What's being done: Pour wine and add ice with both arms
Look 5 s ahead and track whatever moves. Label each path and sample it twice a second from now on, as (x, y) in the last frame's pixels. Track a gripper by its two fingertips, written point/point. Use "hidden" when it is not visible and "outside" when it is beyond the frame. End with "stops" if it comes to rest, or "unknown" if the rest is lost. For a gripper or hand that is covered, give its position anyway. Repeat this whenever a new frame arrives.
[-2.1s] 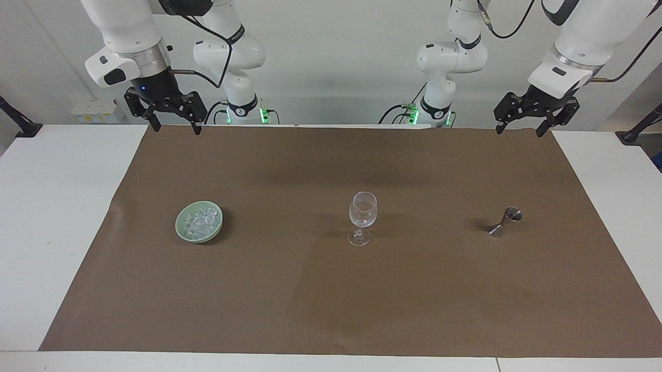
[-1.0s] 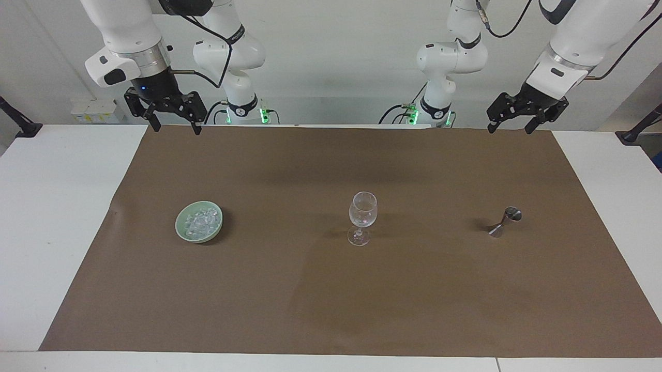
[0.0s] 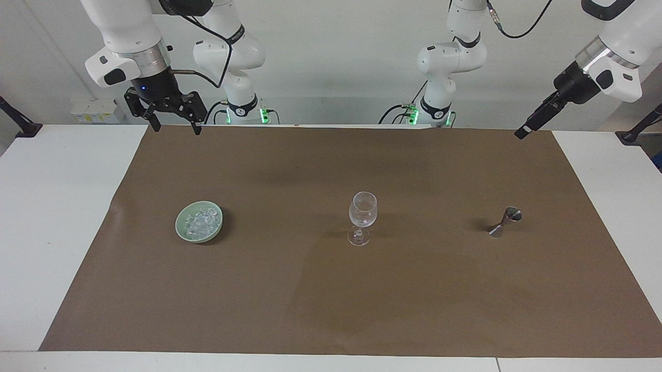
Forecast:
robot's left gripper: (520, 136)/(531, 122) (522, 136)/(529, 120) (520, 134)/(525, 118) (527, 142)/(525, 123) (535, 168)/(528, 146) (538, 182)/(527, 158) (541, 196)/(527, 172) (542, 202)/(527, 177) (542, 202)/(526, 178) (545, 204)/(528, 179) (538, 207)/(522, 182)

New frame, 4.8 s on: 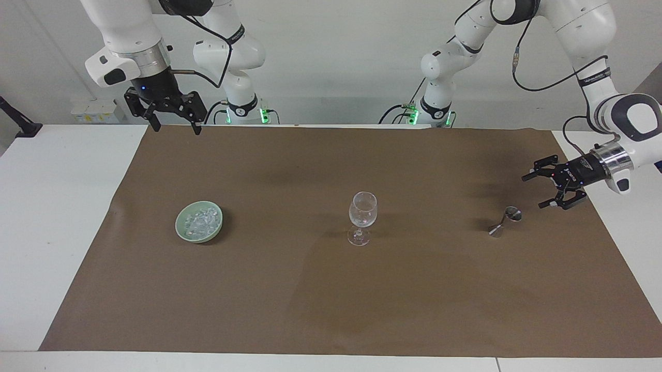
robot's left gripper: (541, 205)/(525, 181) (532, 213)/(518, 188) (529, 222)/(516, 196) (521, 226)/(508, 201) (514, 230)/(502, 204) (510, 233)/(498, 207) (505, 234)/(494, 209) (506, 235)/(495, 210) stops

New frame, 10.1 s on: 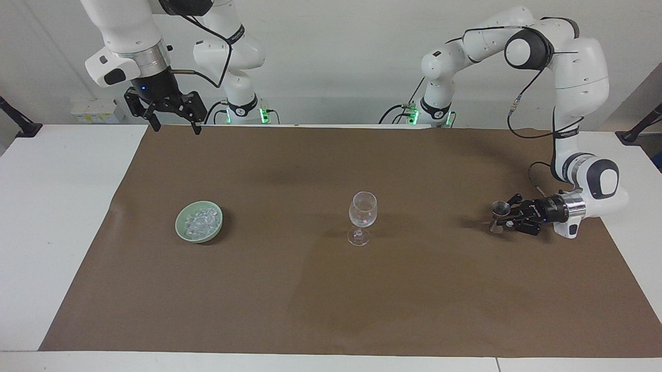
metal jigger: (499, 217) (497, 217) (493, 218) (484, 222) (470, 227) (457, 228) (451, 227) (440, 223) (421, 220) (404, 216) (397, 213)
robot's left gripper: (499, 223)/(496, 218) (496, 223)/(493, 217) (492, 224)/(489, 218) (486, 228)/(483, 222) (470, 234)/(467, 228) (456, 237)/(453, 231) (451, 235)/(448, 228) (440, 231)/(437, 224) (419, 227)/(417, 220) (405, 224)/(403, 217) (398, 221)/(396, 214)

